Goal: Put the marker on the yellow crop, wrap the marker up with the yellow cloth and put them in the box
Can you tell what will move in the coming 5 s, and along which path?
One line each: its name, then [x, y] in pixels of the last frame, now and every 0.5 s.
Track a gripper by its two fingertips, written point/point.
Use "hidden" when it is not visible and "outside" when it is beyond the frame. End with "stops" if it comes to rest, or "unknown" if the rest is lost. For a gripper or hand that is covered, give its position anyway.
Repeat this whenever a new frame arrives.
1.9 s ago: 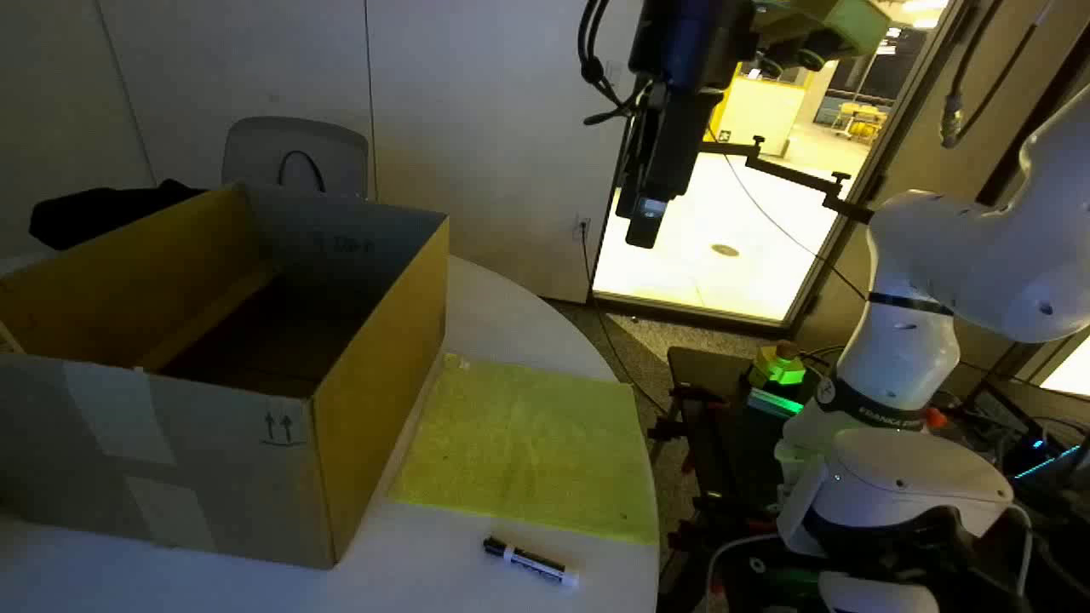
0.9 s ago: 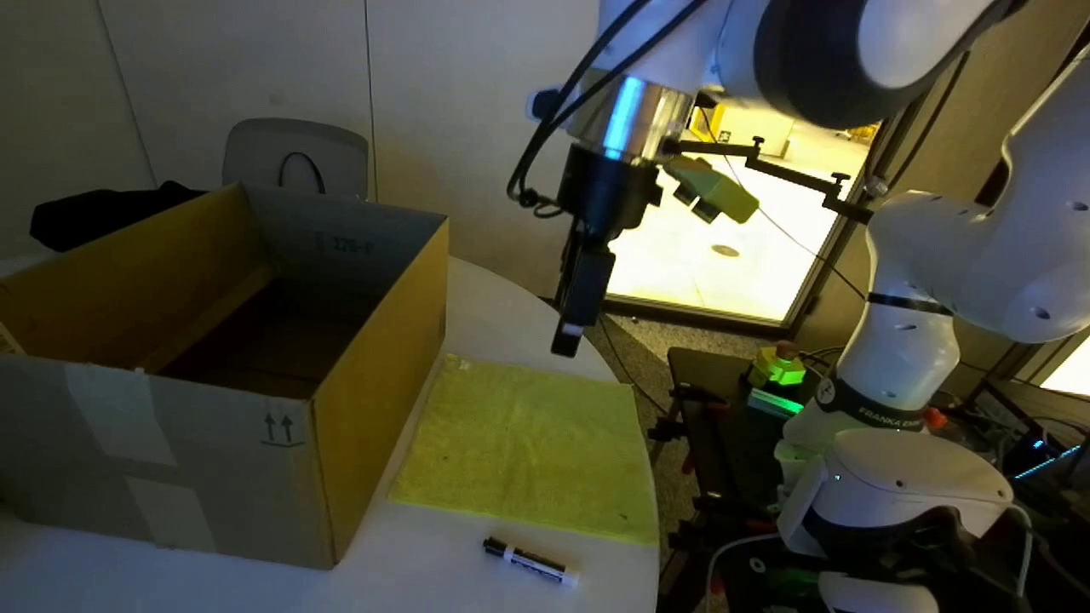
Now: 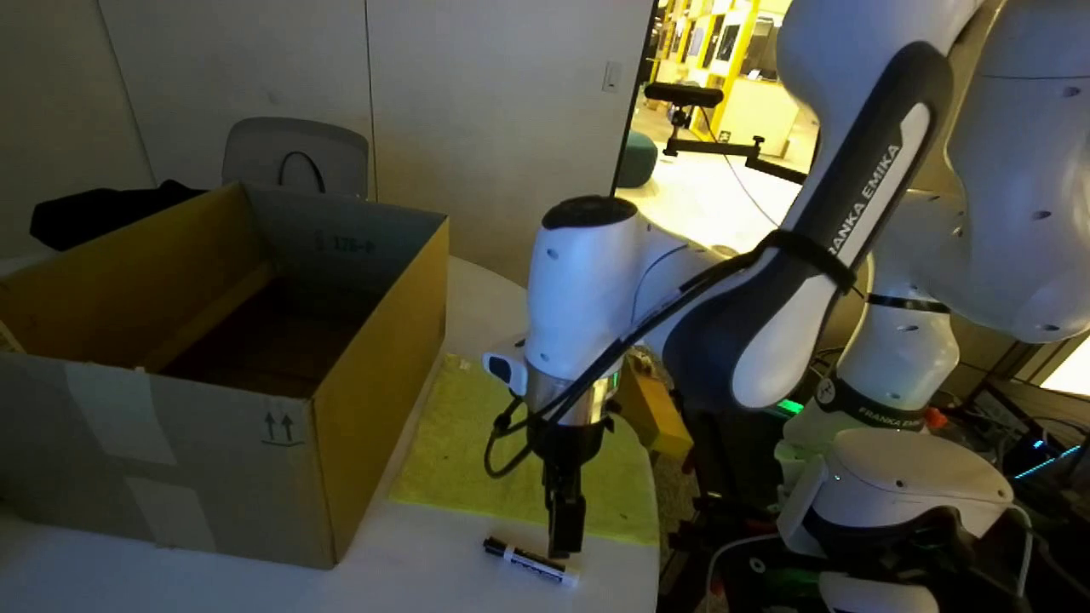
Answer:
black and white marker: [530, 562] [530, 562] [530, 562] [532, 566] [536, 563] [532, 531] [530, 493] [529, 458] stops
yellow cloth: [528, 450] [528, 450] [527, 454] [526, 471] [525, 482] stops
gripper: [549, 483]/[558, 550] [527, 517]/[528, 583] [520, 525]/[516, 589] [517, 555]/[515, 587] [526, 564]/[526, 579] [518, 537]/[517, 552] [519, 486]/[516, 498] [518, 446]/[514, 456] [521, 444]/[516, 455] [518, 427]/[505, 461] [512, 442]/[496, 496]

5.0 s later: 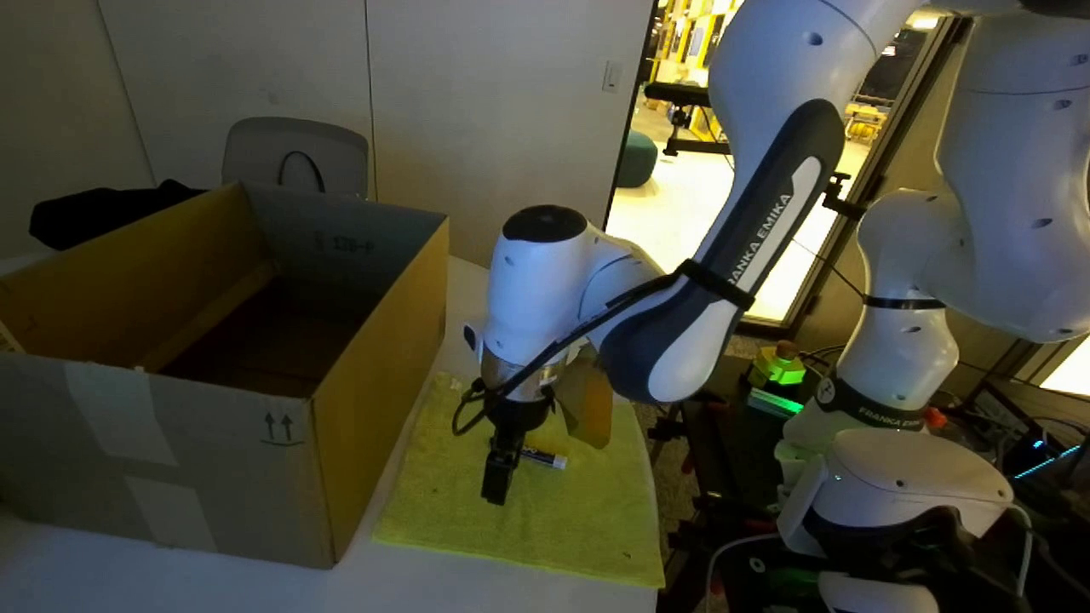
yellow cloth: [525, 482] [525, 482] [525, 482] [523, 486] [519, 499] [518, 501] [520, 485] [529, 469] [538, 456] stops
gripper: [512, 442]/[496, 496] [530, 514]/[525, 584] [537, 524]/[535, 593] [536, 537]/[533, 593] [528, 563]/[528, 579] [525, 560]/[525, 570] [514, 498]/[513, 506] [539, 447]/[536, 453] [561, 429]/[556, 433] [572, 423]/[548, 446] [613, 418]/[583, 450]

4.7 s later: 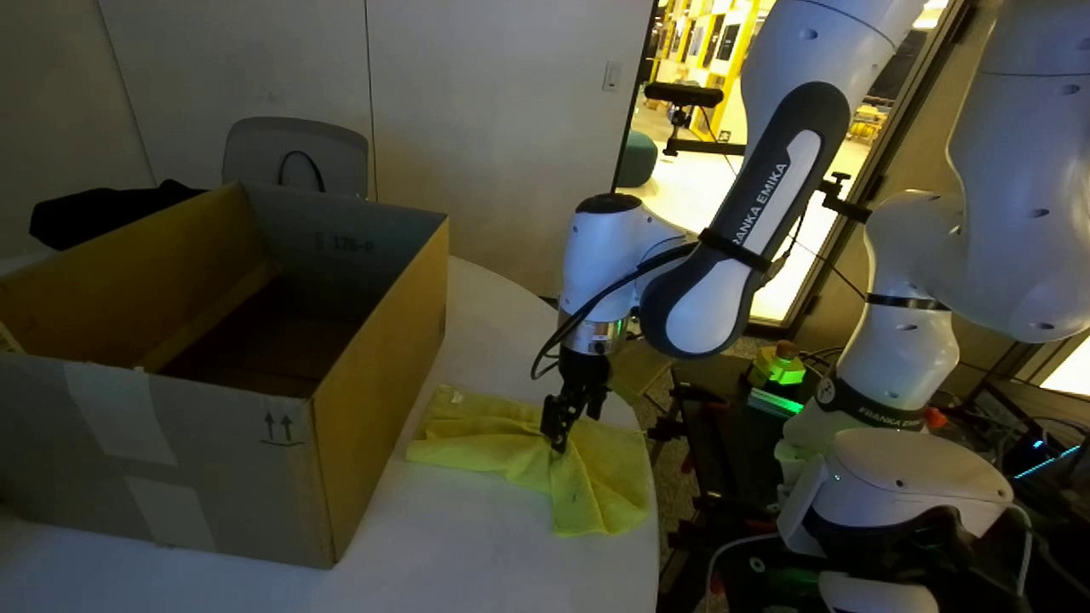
yellow cloth: [538, 458] [538, 458] [538, 458] [538, 458] [542, 456] [542, 456] [538, 456] [523, 459] [504, 463] [469, 473] [456, 451]
gripper: [590, 418]/[559, 448] [626, 419]/[598, 453] [629, 417]/[605, 450] [630, 425]/[610, 456] [624, 439]/[613, 457] [616, 446]/[609, 460] [597, 453]/[596, 455] [573, 436]/[572, 438] [521, 447]/[522, 450] [461, 430]/[460, 432] [468, 388]/[465, 389]

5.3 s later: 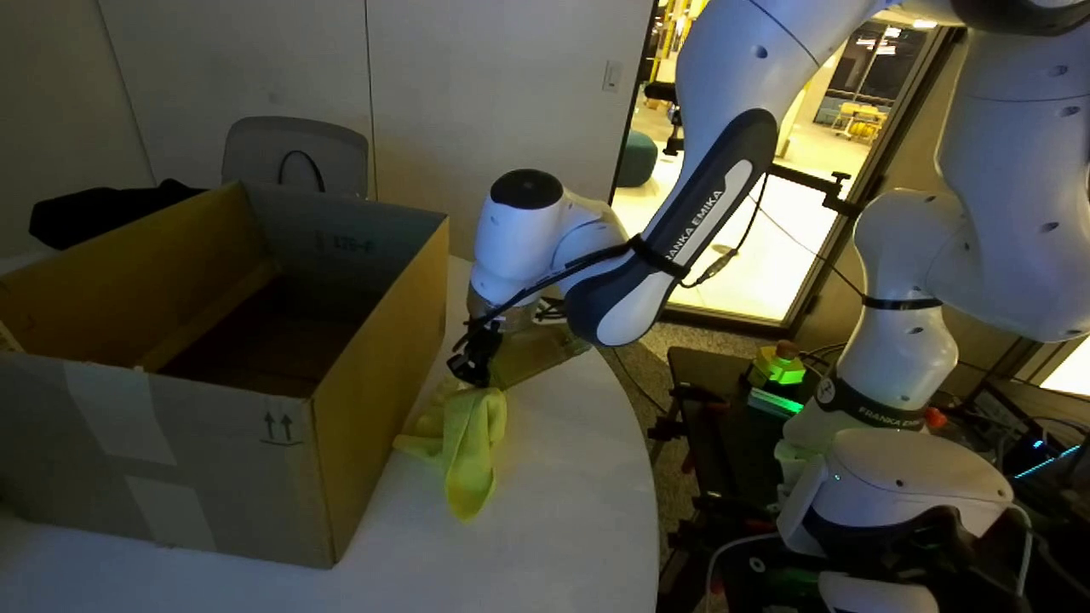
yellow cloth: [458, 443] [487, 444] [489, 444] [489, 444] [489, 444] [489, 444] [489, 443] [491, 441] [492, 438] [490, 436] [482, 402]
gripper: [484, 386]/[482, 387] [511, 392]/[500, 396] [518, 386]/[478, 401] [500, 387]/[450, 410] [524, 404]/[487, 439] [531, 409]/[503, 448] [529, 415]/[507, 454] [530, 424]/[511, 463] [524, 436]/[513, 459] [519, 454]/[516, 460] [500, 425]/[499, 426]

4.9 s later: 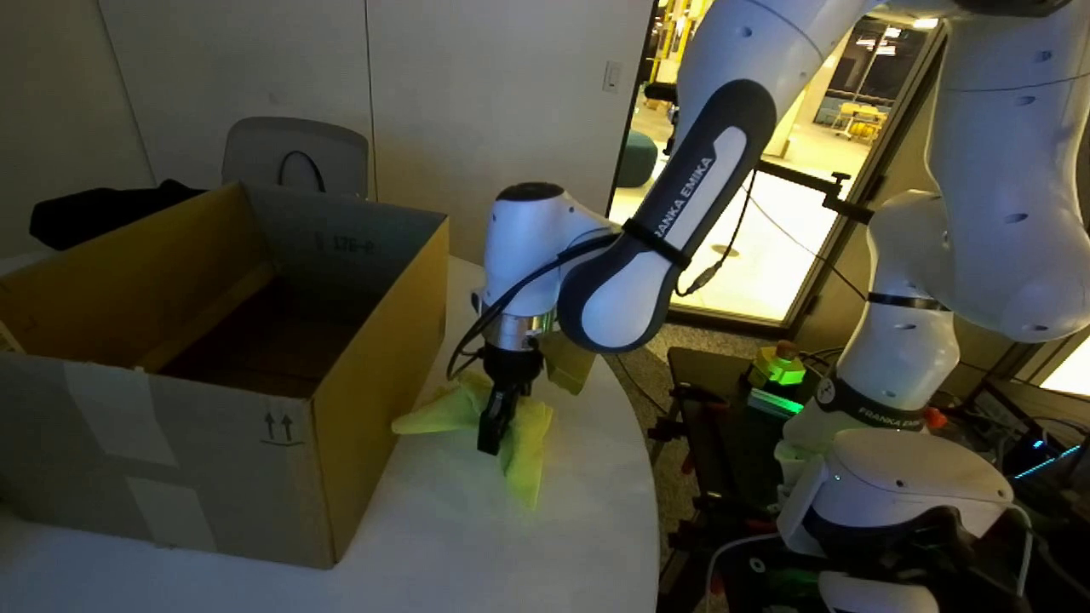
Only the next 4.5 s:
yellow cloth: [487, 426] [468, 336] [415, 243] [372, 209] [330, 229] [312, 310] [315, 380] stops
gripper: [504, 439]/[504, 440] [478, 350]/[477, 350] [424, 249]/[423, 249] [360, 216]/[359, 217] [310, 218]/[304, 220] [328, 220]/[291, 236] [355, 200]/[308, 227] [475, 193]/[449, 223] [595, 217]/[583, 247] [635, 252]/[632, 282]

